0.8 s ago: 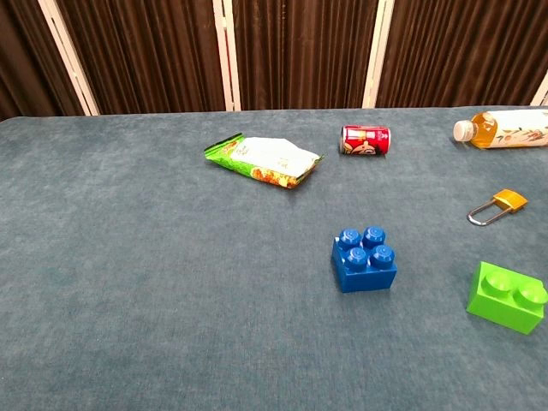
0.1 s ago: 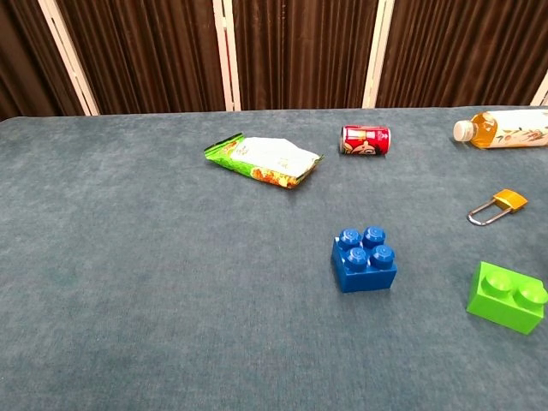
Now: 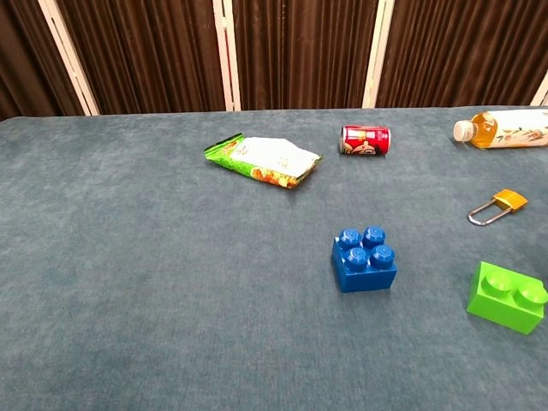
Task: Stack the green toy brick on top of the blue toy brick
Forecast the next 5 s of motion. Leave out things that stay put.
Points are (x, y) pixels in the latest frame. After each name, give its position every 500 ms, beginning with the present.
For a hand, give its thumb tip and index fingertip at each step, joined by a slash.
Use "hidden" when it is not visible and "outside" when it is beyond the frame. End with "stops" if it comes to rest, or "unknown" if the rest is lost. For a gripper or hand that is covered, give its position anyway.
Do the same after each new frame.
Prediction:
green toy brick: (507, 296) (507, 296) (506, 291) (504, 285) (487, 266) (442, 200) (370, 219) (352, 229) (364, 231) (368, 234) (369, 236)
white and black robot hand: outside outside (523, 320)/(469, 223) (519, 307)/(481, 237) (500, 283)/(480, 242) (461, 220)/(438, 176) (392, 234)/(361, 200) (375, 242)/(340, 213) (386, 245)/(353, 215) (390, 246)/(357, 216) (390, 249)/(359, 219)

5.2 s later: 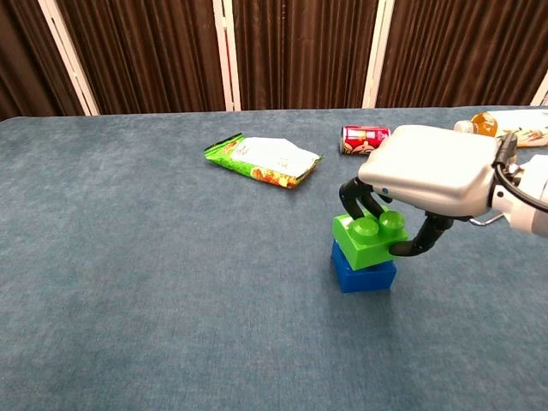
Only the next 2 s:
white and black robot hand: (390, 250)/(360, 220) (387, 256)/(358, 227) (395, 258)/(342, 214) (435, 239)/(345, 157) (479, 208)/(384, 104)

